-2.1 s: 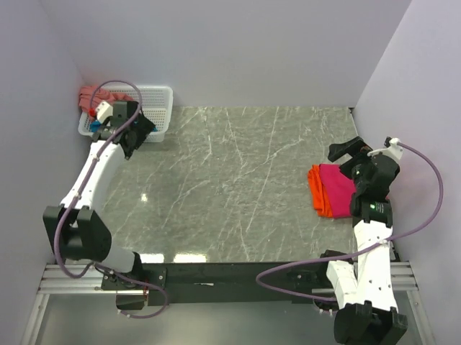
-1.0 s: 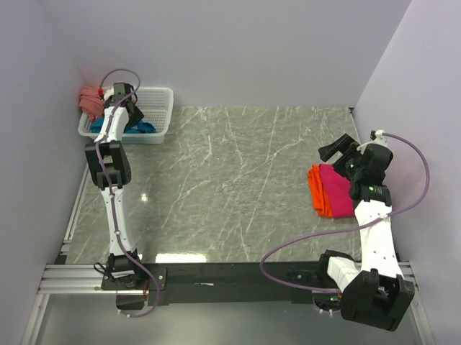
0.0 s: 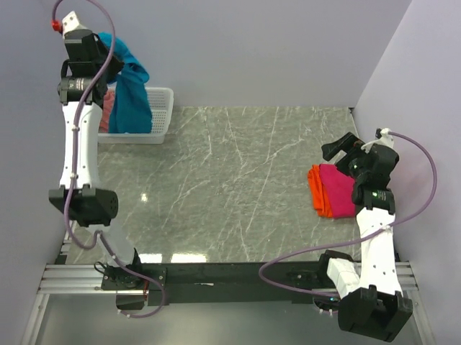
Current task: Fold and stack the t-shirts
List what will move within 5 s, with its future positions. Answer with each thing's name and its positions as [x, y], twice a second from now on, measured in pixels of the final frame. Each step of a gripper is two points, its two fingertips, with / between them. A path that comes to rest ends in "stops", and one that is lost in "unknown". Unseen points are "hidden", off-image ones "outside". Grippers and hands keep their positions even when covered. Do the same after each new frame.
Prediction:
teal t-shirt: [130, 93] [209, 101] [234, 173] [234, 198] [234, 198] [234, 198] [232, 198] [222, 179] [220, 136] [213, 169] [228, 185]
robot's left gripper: [119, 59]/[121, 57] [189, 62]/[191, 62] [181, 150]/[202, 139] [193, 166]/[212, 155] [222, 168]/[232, 164] [224, 164]/[224, 164] [191, 160]/[191, 160] [165, 130]/[165, 130] [119, 97]/[119, 97] [142, 123]/[157, 110] [147, 177]/[165, 160]
robot's right gripper: [324, 146]/[342, 158] [324, 148]/[343, 159] [303, 164]/[324, 173] [258, 213]/[280, 216] [258, 226]/[279, 232] [260, 232]/[279, 237] [268, 244]/[273, 245] [284, 194]/[284, 194] [336, 156]/[336, 156] [315, 161]/[335, 168] [305, 169]/[327, 177]

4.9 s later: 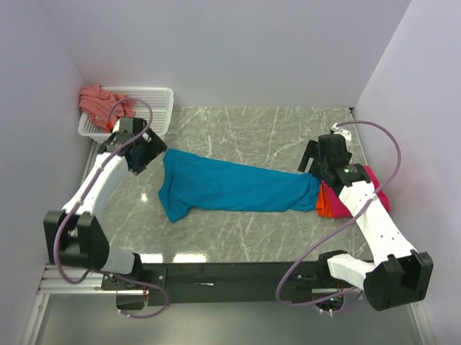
teal t-shirt: [228, 185] [228, 185] [225, 185] [211, 185] [209, 185] [209, 185] [211, 184] [218, 172] [206, 138] [212, 121] [227, 150]
robot's left gripper: [146, 166]/[164, 150] [166, 224]/[177, 213] [171, 201]/[171, 201] [137, 184]/[137, 184] [139, 184]/[139, 184] [140, 185]/[140, 185] [139, 183]/[139, 183] [118, 129]/[118, 129] [94, 87]/[94, 87] [133, 77]/[133, 77] [124, 125]/[124, 125]
robot's right gripper: [305, 165]/[327, 173] [302, 185]/[323, 194] [299, 192]/[318, 202] [282, 199]/[300, 206] [281, 205]/[287, 207] [281, 209]/[287, 211] [285, 205]/[285, 205] [312, 149]/[312, 149] [358, 127]/[358, 127] [334, 108]/[334, 108] [325, 146]/[325, 146]

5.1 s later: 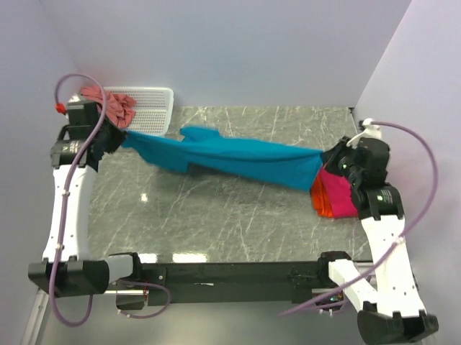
teal t-shirt: [229, 157] [221, 167] [224, 167] [224, 167] [224, 167] [224, 167] [224, 167] [220, 171] [214, 178] stops
robot's left gripper: [126, 134]/[126, 134] [148, 146]/[148, 145] [147, 174]/[162, 157] [156, 183]/[164, 173] [156, 182]/[161, 176] [162, 174]/[165, 171] [163, 175]/[163, 175] [154, 167]/[154, 167] [153, 203]/[153, 203] [149, 197]/[153, 192] [152, 197]/[157, 191]
robot's right gripper: [323, 153]/[323, 153] [310, 154]/[310, 154] [301, 152]/[318, 160] [304, 157]/[321, 165] [305, 157]/[322, 165] [305, 157]/[323, 165] [306, 158]/[323, 166] [305, 168]/[322, 176] [285, 188]/[302, 193] [281, 174]/[297, 179] [281, 175]/[296, 180]

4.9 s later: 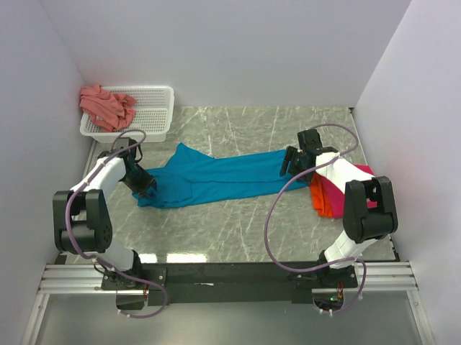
teal t-shirt: [214, 178] [214, 178] [214, 178] [214, 178] [214, 179] [214, 179] [214, 179] [213, 174] [213, 140] [218, 139] [235, 133]
robot's left gripper: [151, 196]/[156, 191] [150, 198]/[158, 191] [152, 196]/[156, 192] [153, 196]/[153, 196] [150, 182]/[150, 182] [150, 181]/[150, 181] [148, 179]/[148, 179] [133, 141]/[133, 141] [79, 78]/[79, 78] [81, 24]/[81, 24] [135, 25]/[135, 25]
robot's right gripper: [281, 175]/[296, 180] [282, 176]/[297, 181] [283, 178]/[299, 183] [284, 178]/[300, 183] [280, 171]/[294, 176] [281, 176]/[287, 177] [282, 176]/[282, 176] [297, 140]/[297, 140] [363, 107]/[363, 107] [380, 83]/[380, 83] [343, 62]/[343, 62]

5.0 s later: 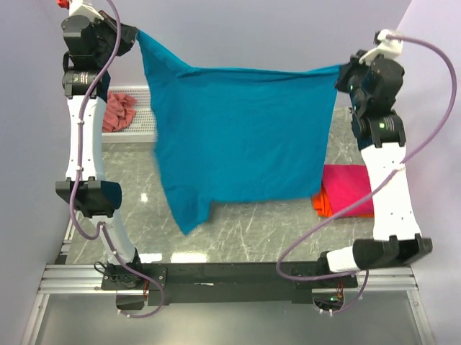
teal t-shirt: [235, 134] [235, 119] [236, 135] [232, 161] [226, 171] [226, 171] [227, 166] [229, 160] [229, 157] stops
robot's left gripper: [135, 27]/[135, 27] [123, 29]/[123, 29] [154, 173]/[154, 173] [147, 209]/[147, 209] [141, 222]/[141, 222] [144, 200]/[144, 200] [152, 175]/[152, 175] [156, 152]/[156, 152] [163, 141]/[163, 141] [168, 135]/[181, 125] [168, 156]/[187, 143]
robot's right gripper: [343, 65]/[343, 65] [352, 71]/[352, 71] [305, 170]/[305, 170] [304, 199]/[304, 199] [302, 212]/[302, 212] [302, 211]/[302, 211] [305, 194]/[305, 194] [308, 188]/[308, 188] [309, 177]/[309, 177] [309, 168]/[313, 172] [285, 169]/[300, 177]

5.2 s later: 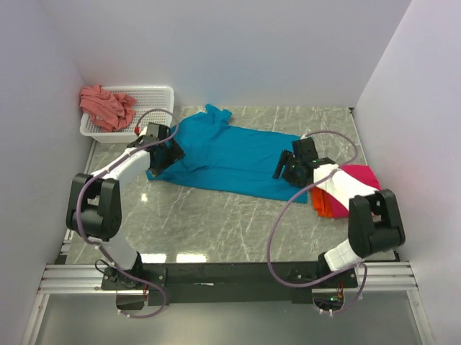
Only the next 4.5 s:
teal t-shirt: [230, 156] [230, 158] [220, 185] [219, 189] [218, 189] [218, 188] [218, 188] [218, 189] [215, 193] [212, 199]
robot's left gripper: [163, 171]/[181, 157] [158, 179]/[174, 163] [143, 226]/[158, 206] [170, 208]/[188, 192] [178, 206]/[197, 193] [185, 183]/[204, 171] [179, 168]/[199, 157] [153, 210]/[172, 195] [146, 234]/[163, 215] [155, 175]/[173, 158]
robot's right gripper: [274, 177]/[290, 183] [273, 186]/[289, 192] [277, 214]/[294, 222] [274, 207]/[291, 214] [276, 210]/[292, 217] [277, 211]/[294, 218] [278, 208]/[295, 215] [278, 209]/[295, 215] [278, 216]/[294, 223] [279, 182]/[296, 189]

